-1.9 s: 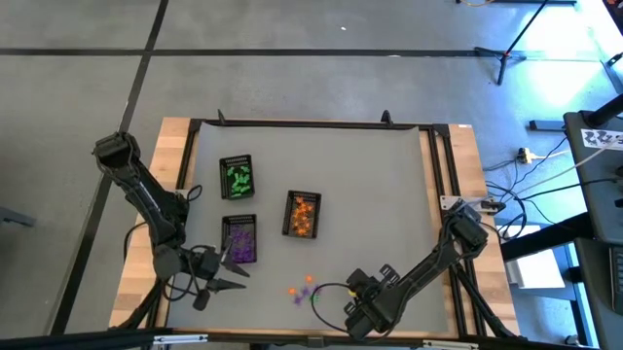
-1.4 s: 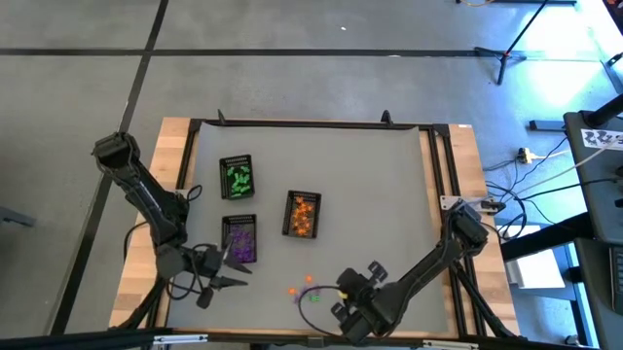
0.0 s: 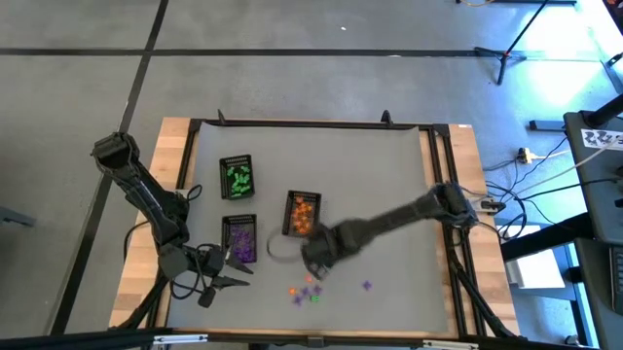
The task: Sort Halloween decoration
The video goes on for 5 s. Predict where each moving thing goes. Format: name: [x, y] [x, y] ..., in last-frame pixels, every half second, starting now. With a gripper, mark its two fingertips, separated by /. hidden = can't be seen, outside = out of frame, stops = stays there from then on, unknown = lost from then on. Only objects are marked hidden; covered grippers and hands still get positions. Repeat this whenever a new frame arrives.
robot's left gripper: [253, 275]/[250, 284] [253, 275]/[250, 284] [254, 272]/[251, 282] [254, 272]/[251, 281] [254, 272]/[251, 281] [254, 272]/[251, 281] [254, 272]/[251, 281] [254, 270]/[251, 280] [247, 270]/[243, 280] [247, 263]/[245, 272] [251, 253]/[250, 262]
robot's right gripper: [325, 254]/[330, 248] [359, 287]/[365, 281] [366, 294]/[372, 288] [369, 290]/[372, 288] [366, 288]/[375, 280] [358, 277]/[365, 272] [361, 276]/[361, 275] [348, 271]/[348, 271] [291, 257]/[291, 257] [250, 257]/[250, 257] [247, 263]/[247, 263]

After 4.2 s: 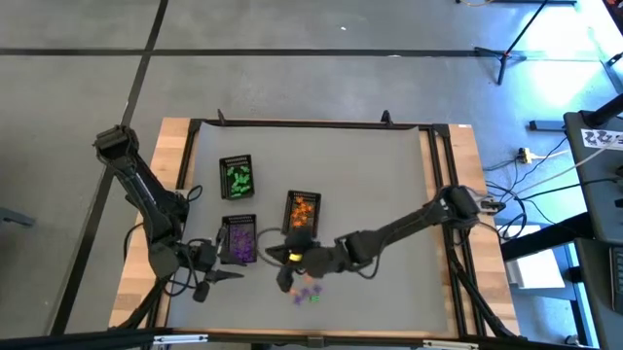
purple toy spider: hidden hidden hidden [247, 263] [246, 263] [245, 262] [245, 261] [250, 257] [243, 248] [238, 247] [237, 244]
robot's left gripper: [246, 268]/[243, 277] [248, 257]/[246, 266] [253, 255]/[252, 264] [255, 258]/[253, 273] [256, 258]/[253, 276] [256, 261]/[253, 274] [254, 267]/[254, 267] [252, 258]/[252, 258] [244, 242]/[244, 242] [238, 245]/[238, 245] [229, 240]/[229, 240]
robot's right gripper: [269, 252]/[269, 252] [250, 260]/[250, 260] [247, 263]/[247, 263] [249, 264]/[249, 264] [249, 262]/[249, 262] [249, 260]/[249, 260] [249, 258]/[249, 258] [247, 261]/[251, 251] [251, 264]/[255, 252] stops

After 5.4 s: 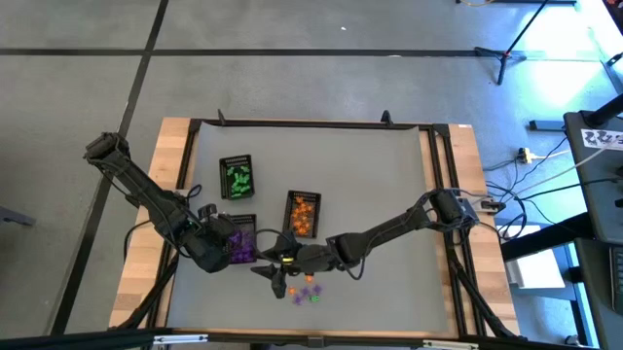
robot's left gripper: [230, 240]/[230, 240] [230, 240]/[230, 240] [230, 240]/[230, 240] [230, 240]/[230, 240] [230, 258]/[230, 258] [235, 246]/[233, 254] [240, 245]/[237, 254] [252, 254]/[249, 264] stops
robot's right gripper: [252, 269]/[256, 257] [253, 269]/[257, 257] [253, 268]/[257, 257] [254, 267]/[258, 255] [261, 269]/[266, 258] [262, 277]/[267, 265] [302, 300]/[307, 287] [314, 302]/[319, 290] [318, 290]/[325, 280] [320, 288]/[323, 283] [322, 284]/[322, 284]

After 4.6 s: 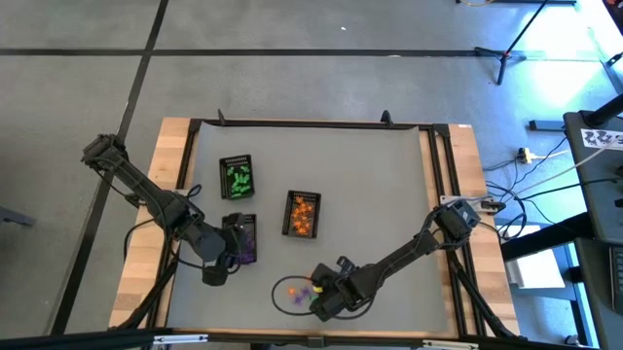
robot's left gripper: [252, 254]/[249, 264] [252, 254]/[249, 264] [252, 254]/[249, 264] [249, 222]/[248, 233] [240, 217]/[239, 227] [242, 220]/[241, 229] [251, 228]/[250, 238] [258, 236]/[258, 246] [261, 240]/[261, 250] stops
robot's right gripper: [321, 286]/[322, 284] [322, 283]/[322, 283] [298, 266]/[298, 266] [261, 244]/[261, 243] [250, 242]/[250, 241] [263, 250]/[266, 236] [301, 280]/[305, 270] [306, 279]/[311, 271] [310, 279]/[314, 273] [301, 266]/[302, 265] [302, 219]/[306, 215]

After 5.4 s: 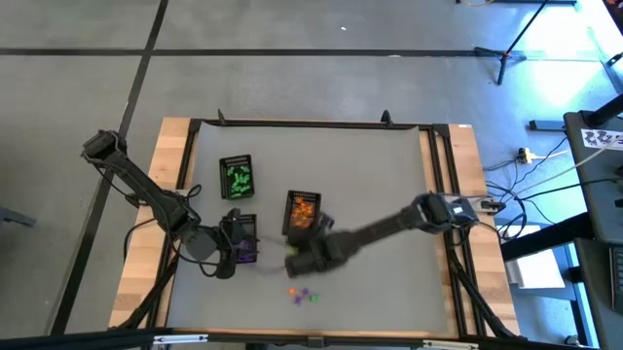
orange toy pumpkin: [292, 291] hidden hidden hidden hidden hidden [307, 212] stops
robot's right gripper: [298, 237]/[305, 227] [286, 298]/[290, 284] [292, 290]/[295, 281] [294, 268]/[295, 267] [300, 220]/[301, 219] [305, 217]/[309, 211] [299, 236]/[301, 229] [306, 285]/[306, 277] [304, 292]/[304, 284] [304, 298]/[304, 290] [304, 288]/[304, 285]

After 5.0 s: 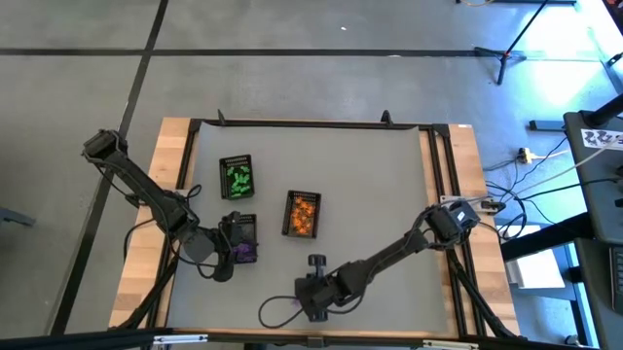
purple toy spider: [297, 299] hidden [297, 300] [297, 300] [297, 300] hidden hidden hidden hidden hidden [249, 243]
robot's left gripper: [259, 247]/[257, 256] [256, 252]/[254, 262] [235, 243]/[231, 253] [232, 225]/[229, 234] [232, 225]/[230, 235] [237, 232]/[235, 241] stops
robot's right gripper: [304, 288]/[304, 285] [288, 275]/[288, 274] [249, 251]/[249, 250] [240, 246]/[240, 245] [251, 264]/[251, 253] [289, 306]/[289, 295] [293, 305]/[294, 295] [297, 296]/[299, 287] [298, 291]/[299, 288] [288, 281]/[288, 280] [245, 249]/[246, 248]

